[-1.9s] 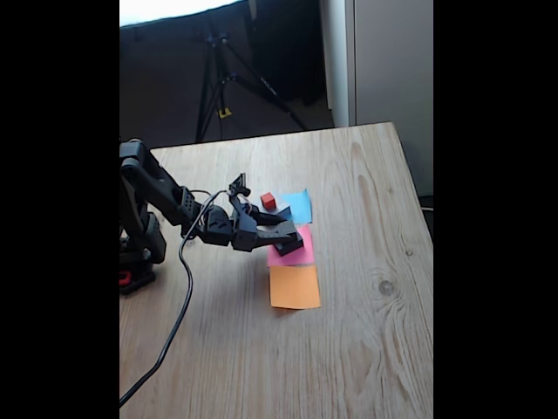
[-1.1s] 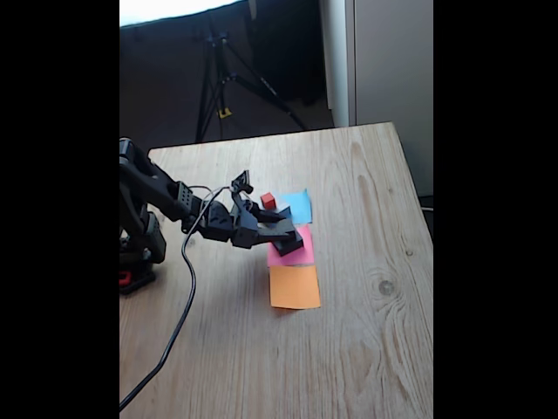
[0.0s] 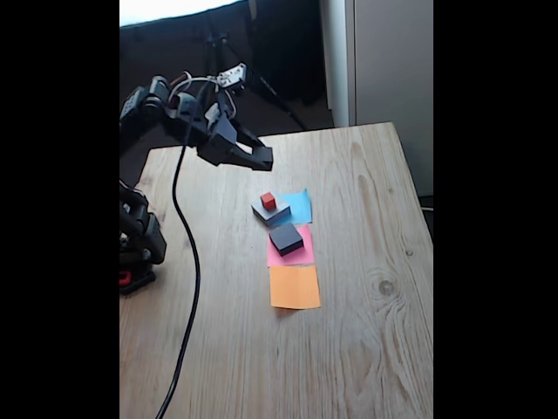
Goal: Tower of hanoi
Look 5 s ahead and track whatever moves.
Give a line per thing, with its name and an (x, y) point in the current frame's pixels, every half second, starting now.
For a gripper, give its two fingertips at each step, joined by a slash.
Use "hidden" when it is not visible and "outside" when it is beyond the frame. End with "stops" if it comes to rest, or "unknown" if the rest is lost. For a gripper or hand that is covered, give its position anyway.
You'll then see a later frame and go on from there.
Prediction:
small black cube: (262, 158) (229, 172) (258, 243) (269, 264) (275, 272) (281, 281) stops
black robot gripper: (271, 168)/(266, 149) (235, 184)/(236, 162) (264, 254)/(265, 233) (274, 275)/(275, 254) (279, 283)/(281, 262) (284, 291)/(287, 271) (285, 292)/(289, 272) (285, 292)/(291, 265) (284, 283)/(287, 250) (274, 248)/(273, 226) (252, 200)/(250, 191)

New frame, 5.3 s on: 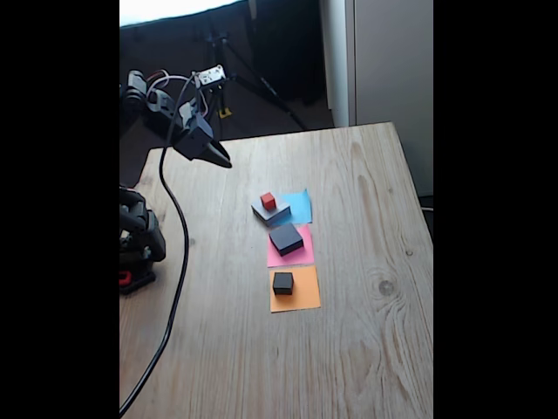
black robot gripper: (232, 167)/(231, 161) (233, 169)/(232, 164) (234, 172)/(233, 168) (239, 179)/(237, 175) (259, 193)/(249, 177) (267, 200)/(250, 179) (270, 203)/(253, 181) (274, 204)/(257, 183) (276, 205)/(258, 184) (275, 205)/(259, 186) (275, 205)/(264, 189)

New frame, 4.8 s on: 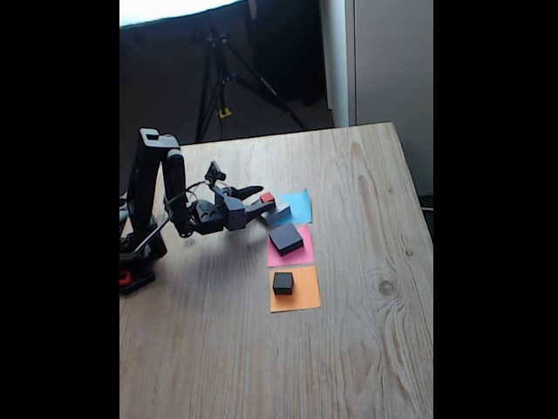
small red cube: (269, 202) (268, 201) (268, 201) (268, 201) (271, 197) (263, 183) (239, 152) (227, 148) (237, 188) (250, 221) (264, 248)
black robot gripper: (275, 205)/(263, 188) (275, 205)/(266, 191) (275, 205)/(268, 195) (275, 205)/(268, 195) (278, 203)/(271, 191) (270, 188)/(263, 177) (245, 162)/(239, 148) (232, 160)/(228, 142) (241, 200)/(241, 182) (253, 233)/(254, 214) (267, 260)/(268, 242)

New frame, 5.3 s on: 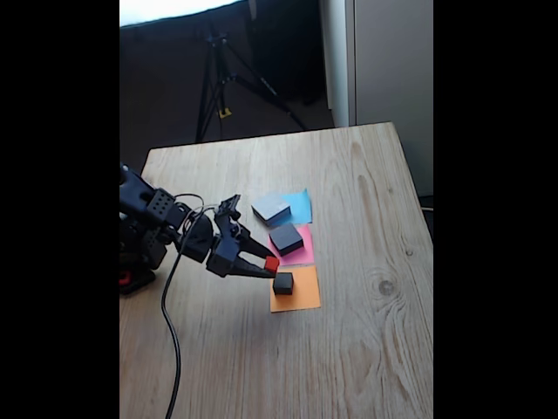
small red cube: (272, 264) (276, 267) (280, 270) (282, 272) stops
black robot gripper: (275, 276)/(276, 258) (281, 277)/(281, 260) (284, 279)/(285, 263) (285, 281)/(287, 264) (284, 283)/(286, 266) (284, 284)/(289, 267) (284, 280)/(288, 259) (280, 269)/(281, 242) (261, 233)/(261, 217) (247, 207)/(246, 198) (257, 221)/(254, 203)

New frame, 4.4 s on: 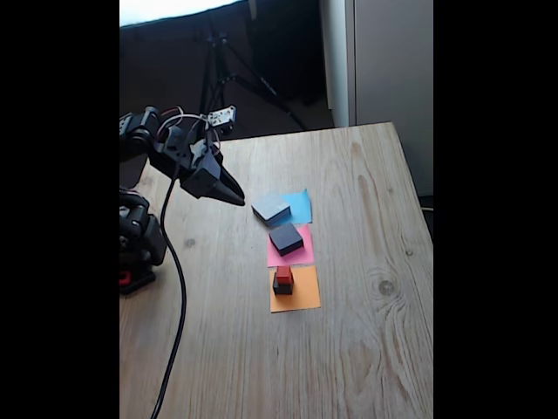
black robot gripper: (245, 204)/(244, 197) (255, 219)/(252, 202) (265, 233)/(260, 206) (275, 247)/(268, 210) (278, 249)/(269, 214) (281, 251)/(273, 217) (287, 252)/(280, 219) (288, 253)/(281, 220) (288, 253)/(280, 222) (293, 252)/(285, 221) (294, 251)/(285, 221)

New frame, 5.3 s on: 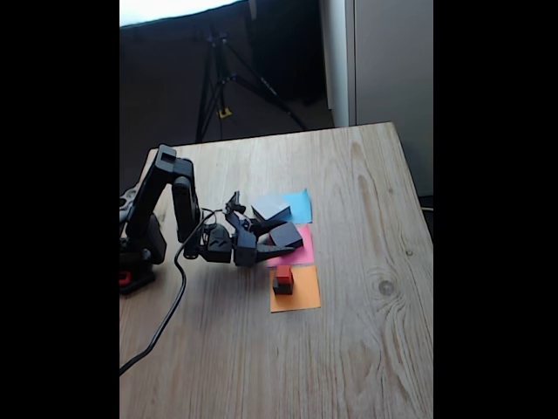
dark gray square block: (286, 237) (284, 232) (283, 227) (282, 220) (285, 203) (256, 148) (220, 133) (235, 169) (248, 188) (259, 196) (262, 197)
black robot gripper: (295, 250)/(286, 222) (292, 245)/(283, 219) (290, 240)/(280, 216) (288, 232)/(277, 210) (289, 215)/(278, 192) (261, 161)/(250, 140) (223, 146)/(214, 127) (240, 179)/(231, 161) (254, 197)/(243, 179) (265, 205)/(253, 187) (270, 207)/(257, 189)

